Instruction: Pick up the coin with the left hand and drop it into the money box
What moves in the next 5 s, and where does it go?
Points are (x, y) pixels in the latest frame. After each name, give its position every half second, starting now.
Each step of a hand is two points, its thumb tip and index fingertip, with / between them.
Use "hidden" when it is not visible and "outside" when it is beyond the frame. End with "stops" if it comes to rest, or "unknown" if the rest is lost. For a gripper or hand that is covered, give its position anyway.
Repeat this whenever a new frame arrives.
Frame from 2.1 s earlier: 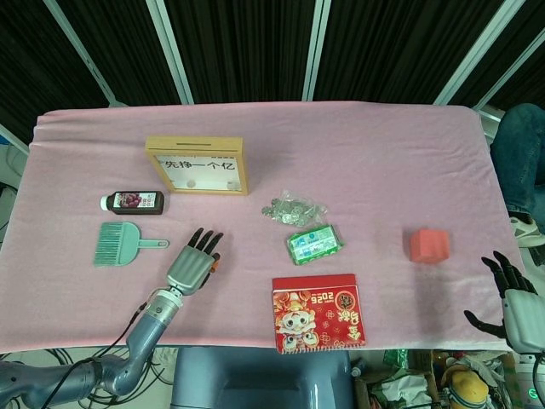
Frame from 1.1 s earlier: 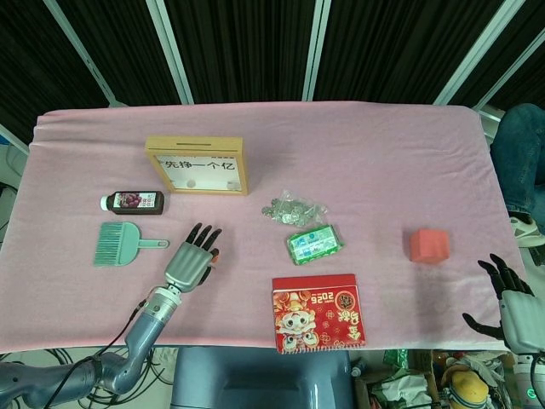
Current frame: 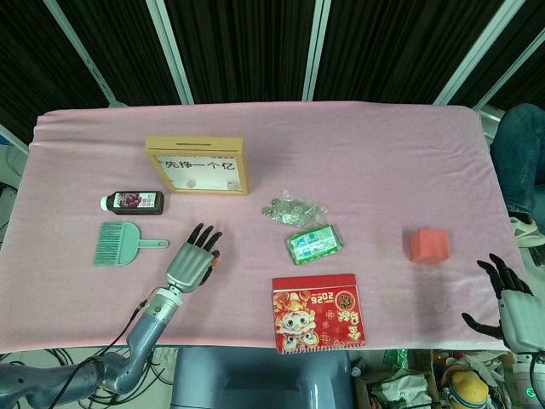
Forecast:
small silver coin: (211, 267) (212, 266) (192, 228) (175, 172) (178, 142) (181, 136) (184, 139) (186, 141) (186, 142) (222, 176) (223, 185)
left robot hand: (211, 268)/(214, 265) (211, 267)/(214, 264) (189, 228)/(192, 226) (174, 173)/(176, 170) (175, 142)/(176, 139) (178, 135)/(179, 133) (181, 138)/(183, 136) (184, 141)/(186, 138) (185, 141)/(186, 139) (185, 144)/(192, 126) (188, 142)/(199, 102)
right robot hand: (462, 314)/(478, 261) (464, 314)/(479, 262) (464, 314)/(479, 262) (468, 315)/(487, 264) (470, 315)/(490, 264) stops

